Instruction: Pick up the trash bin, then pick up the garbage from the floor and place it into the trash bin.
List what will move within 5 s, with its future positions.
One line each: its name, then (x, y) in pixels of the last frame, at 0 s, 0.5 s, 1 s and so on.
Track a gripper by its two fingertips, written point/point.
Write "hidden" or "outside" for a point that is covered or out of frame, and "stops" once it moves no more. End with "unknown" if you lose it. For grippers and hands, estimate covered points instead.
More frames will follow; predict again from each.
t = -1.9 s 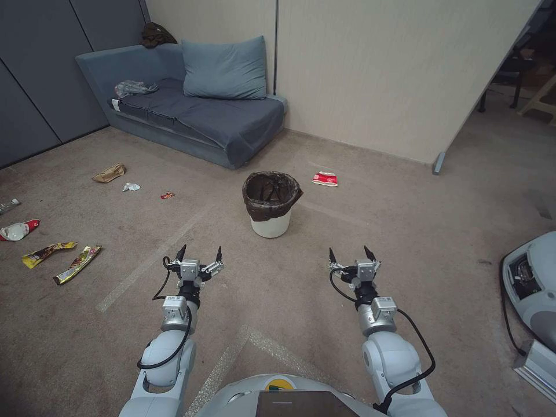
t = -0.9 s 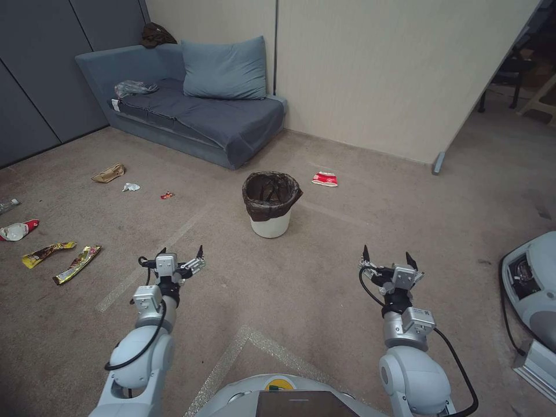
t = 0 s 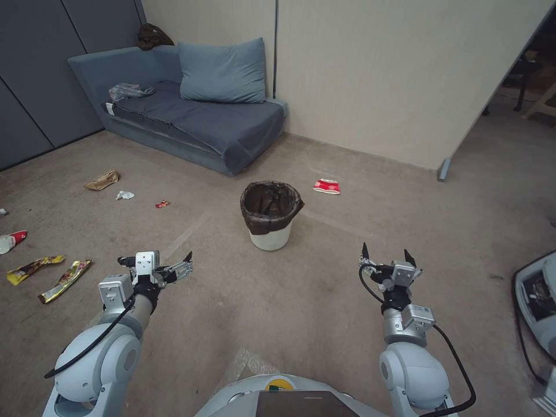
white trash bin with dark liner: (270, 215) (270, 249) (270, 275) (270, 285) (270, 285) (270, 285) (270, 285) (268, 286) (266, 285) (264, 285) (261, 284)
crushed red and white paper cup: (327, 186) (334, 209) (337, 223) (339, 229) stops
small red snack wrapper: (162, 204) (149, 230) (139, 248) (135, 255) stops
robot's left gripper: (155, 254)/(193, 251) (153, 255)/(191, 252) (172, 245)/(208, 246) (206, 256)/(237, 263) (219, 273)/(249, 280) (218, 281)/(247, 285) (216, 284)/(244, 286) (216, 288)/(244, 288) (216, 290)/(244, 291) (220, 290)/(241, 292) (226, 289)/(238, 289)
robot's right gripper: (405, 250)/(366, 243) (404, 251)/(365, 244) (405, 251)/(366, 244) (407, 254)/(368, 246) (399, 256)/(361, 249) (394, 256)/(357, 250) (391, 257)/(355, 251) stops

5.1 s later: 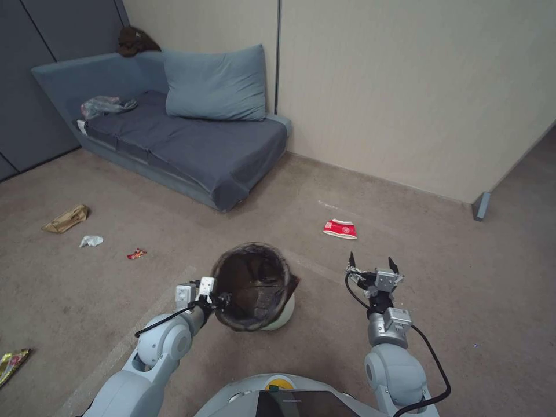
white trash bin with dark liner: (255, 287) (260, 294) (258, 286) (255, 263) (242, 258) (240, 256) (240, 256) (239, 256) (240, 255) (242, 258) (244, 260)
crushed red and white paper cup: (341, 229) (339, 229) (339, 229) (339, 229) (339, 230) (342, 238) (347, 255) (352, 271) stops
small red snack wrapper: (136, 255) (135, 255) (135, 255) (135, 255) (135, 255) hidden hidden hidden hidden (107, 312) (107, 312)
robot's left gripper: (227, 291)/(235, 291) (232, 289)/(234, 290) (229, 260)/(229, 261) (221, 234)/(221, 234) (207, 232)/(207, 232) (204, 231)/(204, 231) (203, 232)/(204, 232) (203, 231)/(203, 231) (203, 230)/(203, 230) (206, 232)/(206, 232) (208, 233)/(208, 233)
robot's right gripper: (389, 259)/(353, 253) (390, 260)/(354, 253) (391, 260)/(354, 253) (391, 258)/(354, 251) (392, 255)/(355, 249) (392, 253)/(355, 248) (392, 253)/(355, 248) (395, 250)/(357, 246) (377, 254)/(350, 240) (370, 263)/(349, 243) (370, 256)/(354, 234)

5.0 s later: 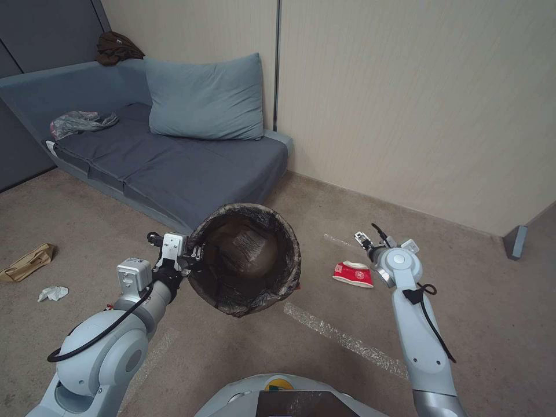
robot's right gripper: (370, 256)/(354, 234) (372, 266)/(359, 242) (378, 277)/(367, 253) (374, 297)/(364, 272) (368, 301)/(357, 277) (363, 298)/(351, 274) (356, 290)/(345, 267) (355, 290)/(344, 269) (353, 282)/(349, 274) (351, 277)/(351, 277) (357, 271)/(357, 271)

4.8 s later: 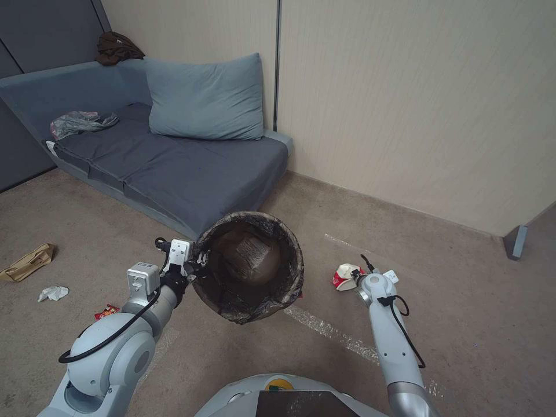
white trash bin with dark liner: (248, 267) (249, 265) (250, 268) (251, 271) (249, 268) (248, 265) (246, 262) (244, 261) (242, 260) stops
crushed red and white paper cup: (349, 277) (359, 246) (328, 228) (296, 209) (277, 224) (257, 239) (238, 254) (241, 257) (245, 260) stops
small red snack wrapper: (107, 312) (107, 312) (107, 312) (107, 312) (107, 312) (107, 312) (107, 312) (107, 312) (108, 311) (115, 305) (126, 297)
robot's right gripper: (352, 277)/(352, 277) (365, 247)/(365, 247) (363, 197)/(363, 197) (310, 207)/(310, 208) (245, 241)/(245, 241) (236, 251)/(233, 253) (256, 238)/(236, 248) (290, 196)/(260, 205) (431, 163)/(388, 165) (411, 235)/(375, 231) (415, 234)/(378, 228)

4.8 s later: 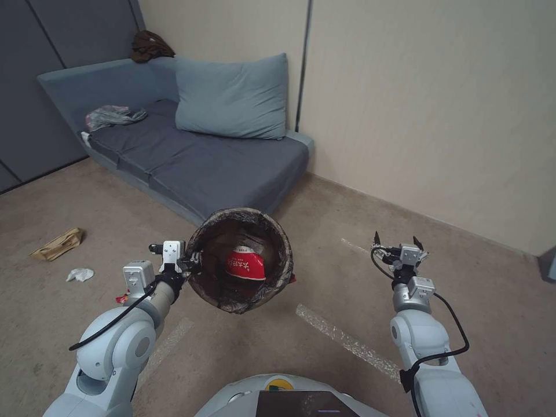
small red snack wrapper: (126, 297) hidden hidden hidden hidden hidden (339, 255) (345, 283) (354, 319) (361, 347) (361, 350)
robot's right gripper: (416, 236)/(379, 231) (412, 231)/(375, 226) (409, 231)/(373, 227) (404, 234)/(368, 228) (403, 235)/(368, 229) (405, 235)/(369, 229) (401, 235)/(366, 229) (399, 233)/(364, 228) (397, 233)/(362, 228) (389, 261)/(356, 262) (373, 308)/(346, 316)

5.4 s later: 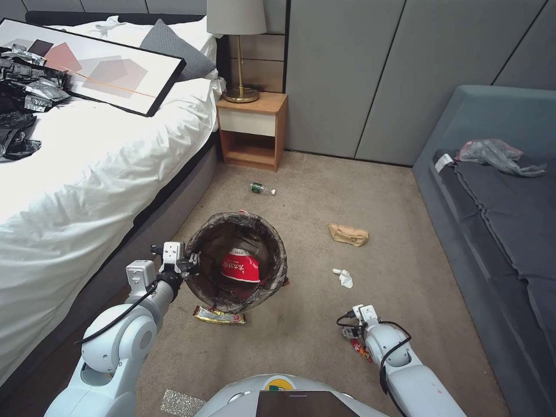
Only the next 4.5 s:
small red snack wrapper: (361, 350) (361, 350) (361, 350) (361, 350) (360, 350) hidden hidden hidden (370, 279) (353, 249)
robot's right gripper: (371, 323)/(345, 330) (370, 332)/(344, 342) (374, 340)/(348, 351) (369, 347)/(343, 357) (369, 351)/(343, 361) (359, 351)/(348, 355) (354, 354)/(354, 354) (361, 347)/(360, 347) (370, 297)/(370, 297) (362, 259)/(362, 259)

